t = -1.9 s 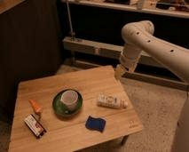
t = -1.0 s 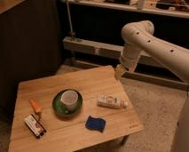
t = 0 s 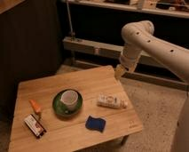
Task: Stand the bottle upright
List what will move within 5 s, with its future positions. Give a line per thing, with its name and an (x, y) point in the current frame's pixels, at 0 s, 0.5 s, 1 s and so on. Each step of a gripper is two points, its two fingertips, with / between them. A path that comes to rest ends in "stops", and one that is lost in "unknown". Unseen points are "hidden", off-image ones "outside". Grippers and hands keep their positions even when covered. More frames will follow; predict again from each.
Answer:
robot's right gripper: (116, 78)/(129, 71) (116, 78)/(129, 71) (124, 78)/(135, 70) (139, 82)/(145, 73) (137, 90)/(141, 76) (136, 103)/(140, 86) (134, 104)/(136, 87) (127, 110)/(128, 93) (126, 103)/(127, 87) (129, 100)/(131, 87) (132, 105)/(133, 90)

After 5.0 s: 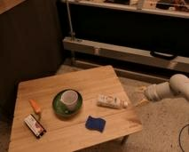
white plastic bottle: (112, 102) (112, 102) (112, 102) (112, 102) (111, 101) (110, 98) (108, 94) (107, 96) (110, 96) (115, 95) (119, 96)
robot's right gripper: (132, 105)/(133, 90) (129, 111)/(130, 96) (125, 109)/(127, 95) (124, 110)/(125, 96) (123, 106)/(124, 98) (123, 101)/(124, 100) (121, 91)/(121, 90) (118, 87)/(117, 86) (119, 87)/(118, 86) (123, 85)/(122, 84) (125, 85)/(124, 83)

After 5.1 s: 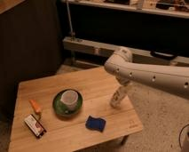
white plastic bottle: (119, 96) (120, 97) (121, 97) (121, 99) (120, 101) (120, 102) (119, 102) (119, 101) (121, 102) (119, 102) (119, 102)
robot's right gripper: (125, 85)/(125, 84) (127, 87)/(124, 82) (130, 92)/(122, 79) (129, 93)/(121, 80) (128, 92)/(121, 79) (133, 87)/(126, 74) stops

